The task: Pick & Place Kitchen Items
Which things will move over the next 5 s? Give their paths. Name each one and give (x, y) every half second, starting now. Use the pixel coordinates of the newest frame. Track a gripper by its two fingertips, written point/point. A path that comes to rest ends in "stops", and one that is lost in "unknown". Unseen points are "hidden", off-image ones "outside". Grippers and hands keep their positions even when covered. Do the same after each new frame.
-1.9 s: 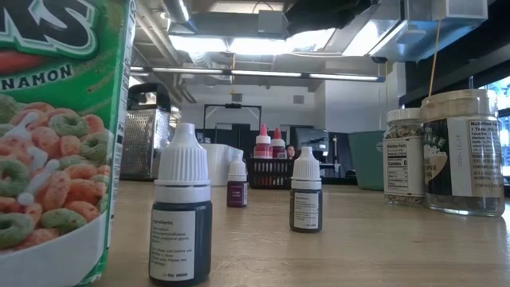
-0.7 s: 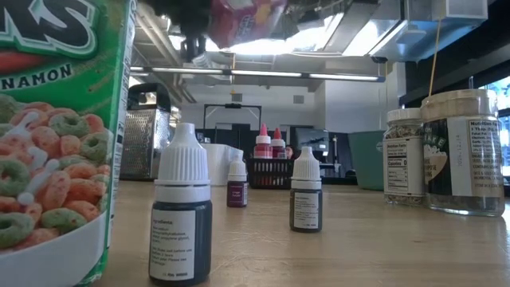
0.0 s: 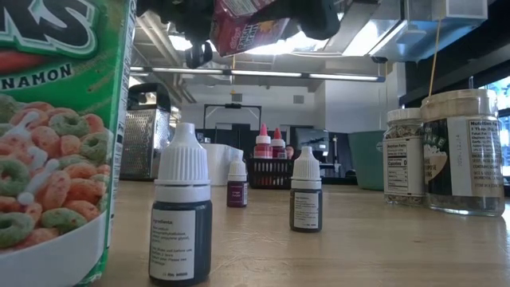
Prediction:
purple Raisin Bran cereal box: (249, 19) (249, 28) (249, 28) (277, 22) (325, 12) (369, 11) (403, 47) (382, 49) (364, 54) (368, 76) (374, 94)
robot's left gripper: (231, 34)/(231, 33) (231, 36)/(231, 35) (231, 33)/(231, 32) (232, 40)/(232, 27) (243, 11)/outside (213, 12)/outside (209, 62)/(200, 47) (209, 72)/(200, 57) (207, 65)/(194, 47) (207, 65)/(195, 47) (210, 61)/(198, 43)
robot's right gripper: (248, 23)/outside (248, 55)/(229, 16) (236, 50)/(224, 21) (237, 45)/(229, 27) (248, 36)/(244, 18) outside (384, 26)/(393, 24) (366, 54)/(371, 55) (344, 28)/(344, 32) (355, 55)/(356, 60) (368, 80)/(371, 84)

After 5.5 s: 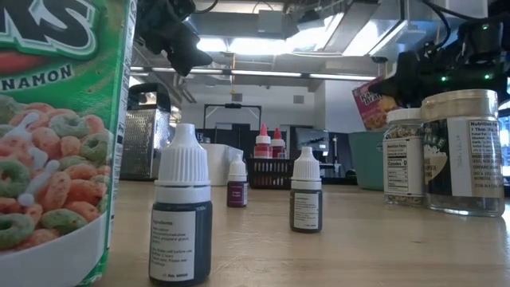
purple Raisin Bran cereal box: (378, 108) (376, 125) (377, 141) (391, 156) stops
robot's left gripper: (211, 60)/(199, 43) (211, 60)/(199, 42) (211, 60)/(199, 42) (211, 60)/(199, 42) (211, 60)/(199, 42) (209, 58)/(197, 38) (207, 54)/(192, 32) (201, 49)/(184, 23) (189, 40)/(165, 10) (192, 40)/(167, 14) (193, 42)/(169, 16)
robot's right gripper: (368, 89)/(372, 94) (364, 110)/(369, 113) (356, 119)/(363, 122) (352, 116)/(361, 121) (355, 84)/(362, 90) (354, 37)/(347, 51) (357, 12)/(347, 31) (361, 7)/(341, 28) (382, 63)/(384, 84) (394, 97)/(396, 113) (398, 121)/(400, 133)

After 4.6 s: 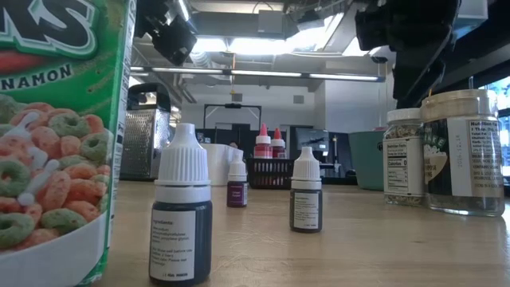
small spice jar with white lid: (406, 157) (406, 157) (402, 158) (365, 126) (303, 66) (287, 60) (286, 60) (282, 59) stops
large seasoning jar with black label: (462, 153) (469, 153) (486, 152) stops
robot's left gripper: (193, 41)/(169, 16) (193, 42)/(169, 16) (191, 44)/(167, 18) (181, 55)/(156, 29) (223, 30)/(205, 13) (265, 59)/(255, 44) (268, 74)/(264, 54) (268, 74)/(259, 50) (285, 87)/(279, 65) (281, 89)/(276, 77) (280, 87)/(276, 78)
robot's right gripper: (396, 100)/(399, 117) (401, 131)/(403, 140) (405, 153)/(407, 158) (370, 115)/(369, 125) (307, 56)/(307, 71) (295, 52)/(295, 66) (295, 52)/(294, 66) (291, 52)/(291, 65) (287, 50)/(287, 63) (287, 50)/(287, 63) (292, 48)/(293, 61)

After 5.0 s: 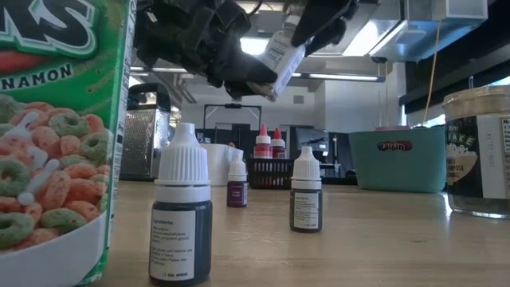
small spice jar with white lid: (280, 58) (254, 20) (236, 2) (236, 2) (235, 2) (232, 1) hidden hidden hidden hidden hidden
robot's left gripper: (280, 87)/(276, 78) (257, 41)/(250, 29) (240, 18)/(231, 5) (240, 22)/(232, 9) (237, 20)/(227, 6) (243, 15)/(234, 1) (257, 13)/outside outside outside stops
robot's right gripper: (292, 48)/(293, 61) (321, 36)/(323, 47) outside/(306, 19) outside/(296, 12) (288, 34)/(304, 36) (285, 7)/(302, 5) outside outside outside outside outside

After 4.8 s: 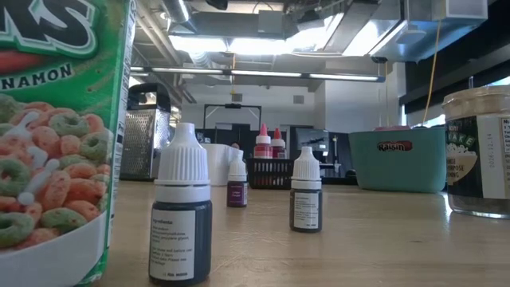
robot's left gripper: outside outside outside (252, 16)/(234, 1) outside (243, 3)/outside (245, 11)/(232, 8) (249, 15)/(239, 14) (250, 8)/(238, 5) outside outside
robot's right gripper: outside outside outside outside/(246, 2) (244, 0)/(245, 8) outside/(245, 7) outside/(242, 0) outside/(245, 8) outside/(245, 6) outside outside

